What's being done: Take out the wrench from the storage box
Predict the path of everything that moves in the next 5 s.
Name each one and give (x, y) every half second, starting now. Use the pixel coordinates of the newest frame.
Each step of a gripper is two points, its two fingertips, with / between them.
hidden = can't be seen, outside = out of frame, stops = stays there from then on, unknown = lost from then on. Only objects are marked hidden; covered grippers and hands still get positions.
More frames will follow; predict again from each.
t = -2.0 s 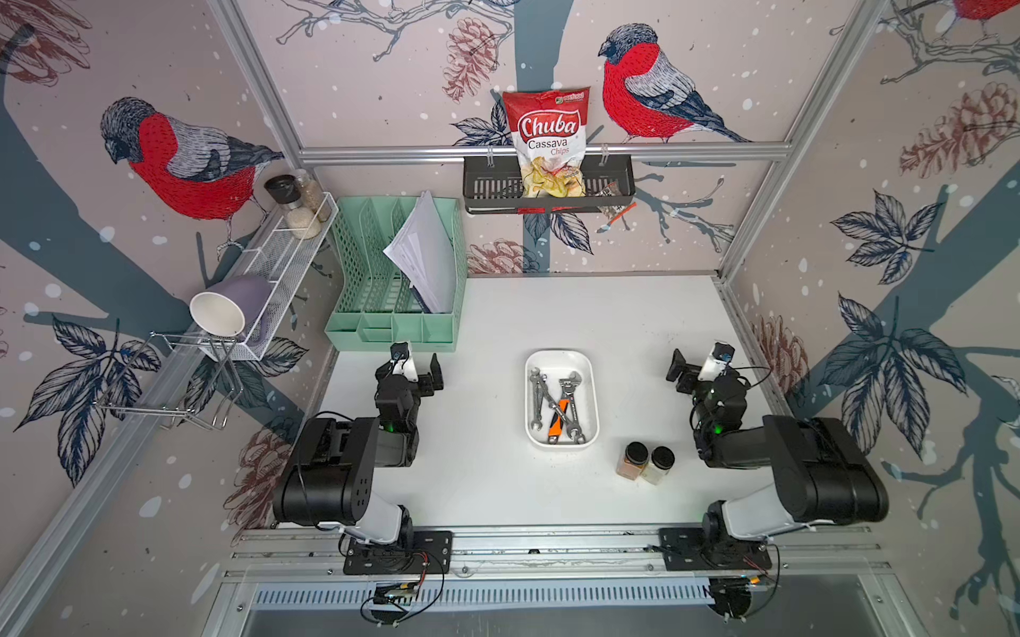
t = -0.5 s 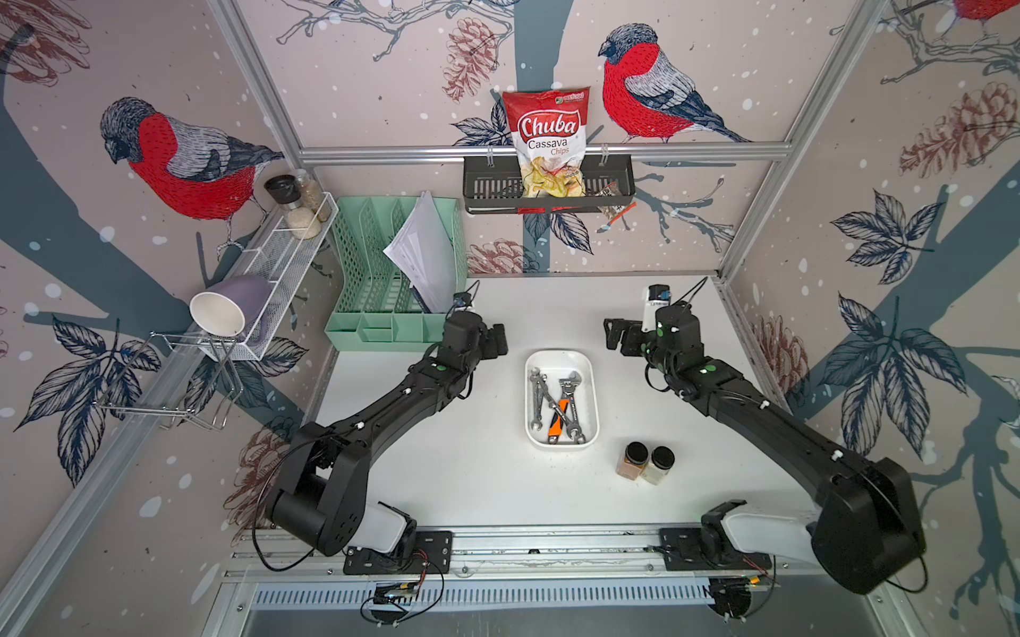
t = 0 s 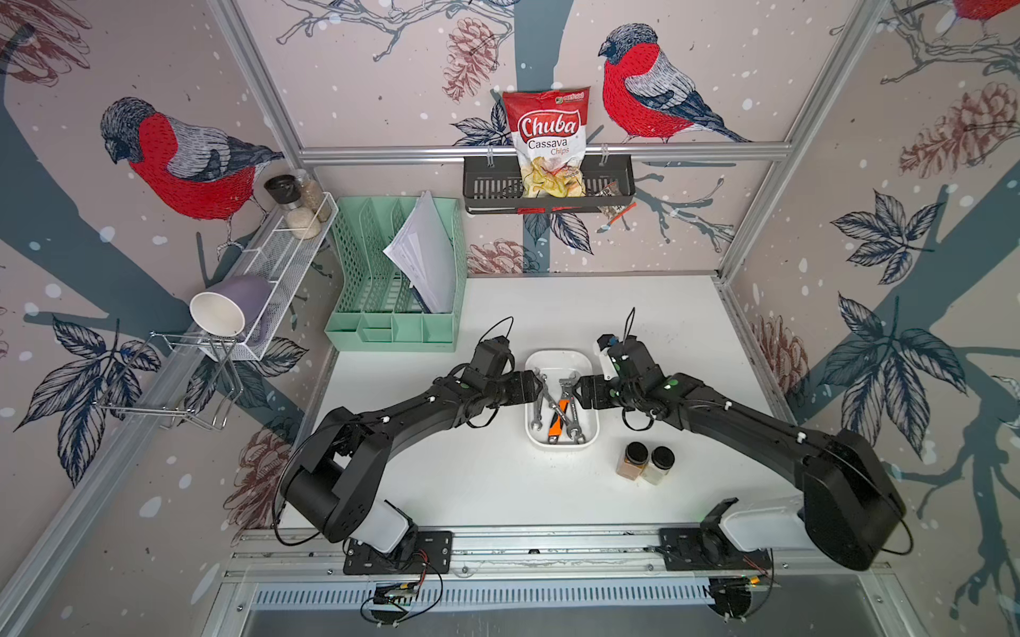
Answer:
white storage box: (561, 398) (561, 398) (543, 384) (528, 366) (524, 357) stops
silver open-end wrench: (545, 398) (545, 398) (529, 387) (513, 371) (508, 361) stops
slim silver wrench: (556, 408) (556, 408) (540, 394) (524, 376) (520, 365) stops
orange-handled adjustable wrench: (561, 409) (561, 409) (545, 395) (528, 377) (524, 368) stops
silver wrench: (537, 400) (537, 400) (523, 387) (507, 369) (503, 360) stops
silver wrench: (575, 408) (575, 408) (559, 394) (540, 376) (537, 365) stops
robot's left gripper: (516, 390)/(542, 386) (527, 400)/(551, 394) (512, 383)/(537, 375) (498, 365)/(521, 354) (494, 349)/(517, 338) (492, 351)/(515, 340) (487, 353)/(511, 341) (487, 351)/(511, 339) (487, 350)/(511, 338) (472, 334)/(499, 322) (449, 338)/(483, 330)
robot's right gripper: (574, 390)/(602, 387) (567, 404)/(593, 400) (548, 388)/(573, 384) (532, 368)/(556, 365) (527, 354)/(551, 353) (528, 351)/(552, 350) (528, 345)/(553, 345) (521, 347)/(546, 345) (524, 346)/(549, 344) (530, 335)/(556, 329) (510, 351)/(526, 341)

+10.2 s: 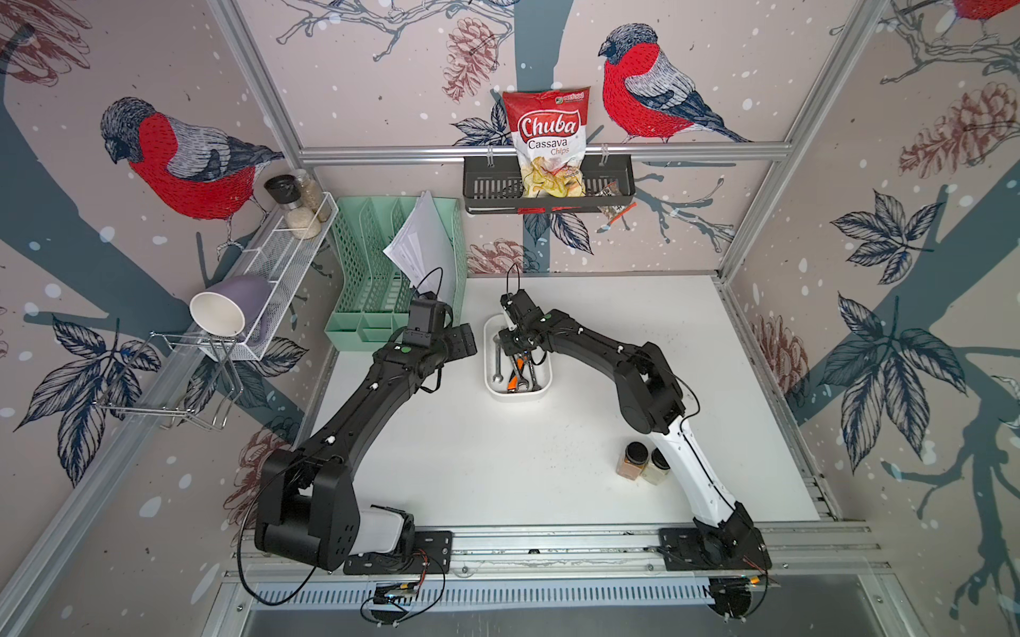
silver open-end wrench: (513, 355) (514, 350) (518, 353) (525, 393) (518, 438) (517, 440) (515, 441) (515, 442) (514, 444) stops
robot's right gripper: (507, 342)/(510, 341) (507, 336)/(510, 336) (511, 341)/(514, 340) (521, 391)/(524, 390) (515, 438)/(518, 437) (513, 440)/(515, 439) (510, 441)/(513, 440) (511, 444)/(513, 443) (509, 445)/(514, 444) (512, 450)/(519, 448) (511, 461)/(519, 458)

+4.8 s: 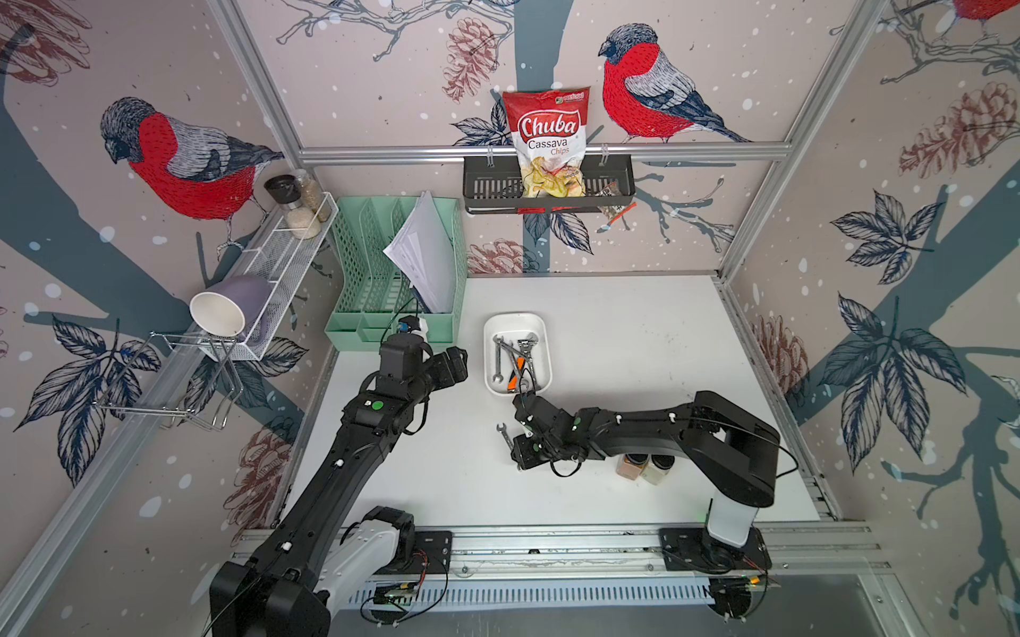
robot's left gripper: (432, 363)/(465, 353) (432, 363)/(465, 353) (432, 363)/(465, 354) (432, 364)/(465, 354) (440, 365)/(471, 355) (456, 354)/(485, 343) (451, 344)/(482, 335) (445, 348)/(477, 340) stops
robot's right gripper: (513, 457)/(521, 455) (507, 464)/(515, 461) (504, 466)/(512, 463) (503, 467)/(511, 463) (512, 416)/(524, 412) (530, 358)/(542, 355) (510, 338)/(521, 333) (503, 343)/(515, 336) (503, 352)/(518, 343) stops

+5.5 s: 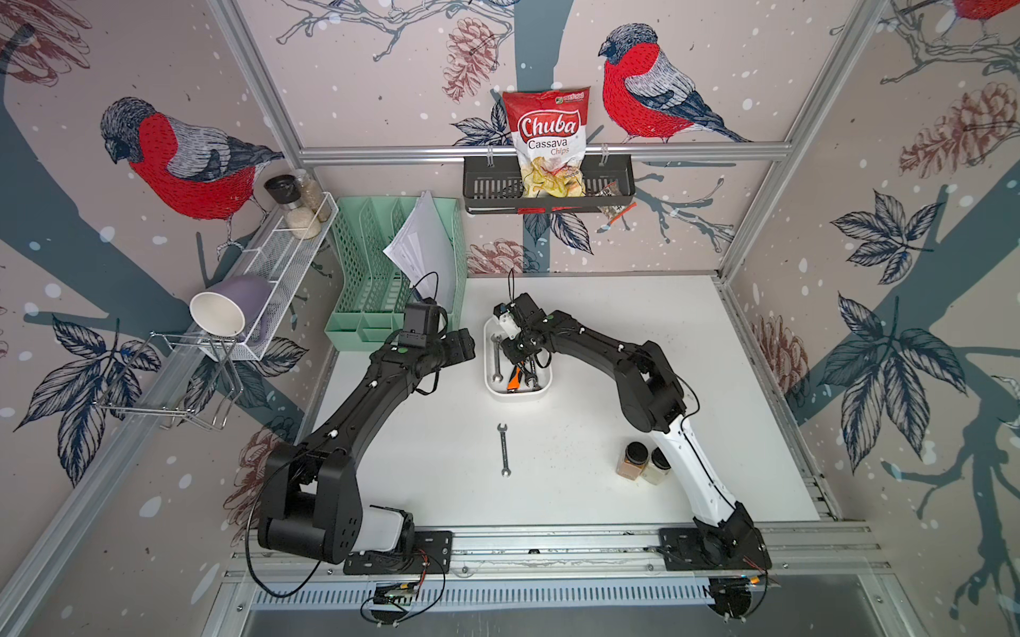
slim silver wrench: (518, 361) (519, 361) (520, 361) (521, 359) (521, 358) (519, 357) (519, 353) (523, 366) (534, 420) (537, 442) (534, 444)
robot's right gripper: (505, 354)/(512, 349) (504, 353)/(513, 347) (506, 351)/(515, 346) (507, 351)/(513, 347) (508, 348)/(511, 347) (509, 347)/(511, 346) (505, 330)/(508, 329) (511, 363)/(514, 362) (530, 436)/(533, 435) stops

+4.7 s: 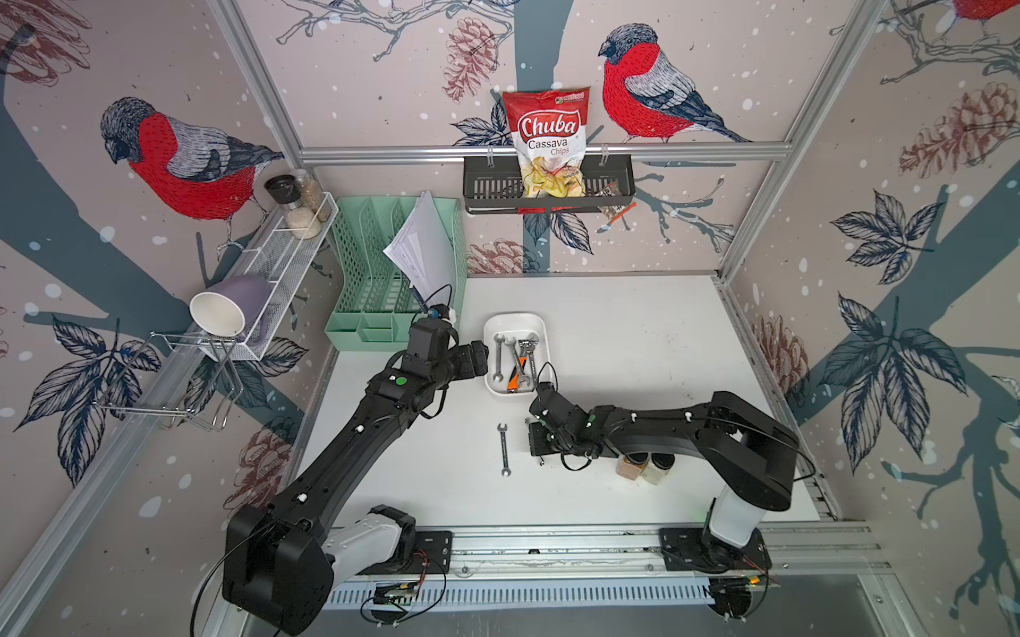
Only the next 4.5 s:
robot's right gripper: (531, 440)/(533, 440) (527, 443)/(530, 442) (526, 445)/(532, 444) (529, 456)/(536, 455) (523, 458)/(530, 457) (526, 453)/(535, 451) (531, 392)/(541, 390) (521, 357)/(531, 354) (508, 353)/(522, 348) (508, 353)/(520, 348)

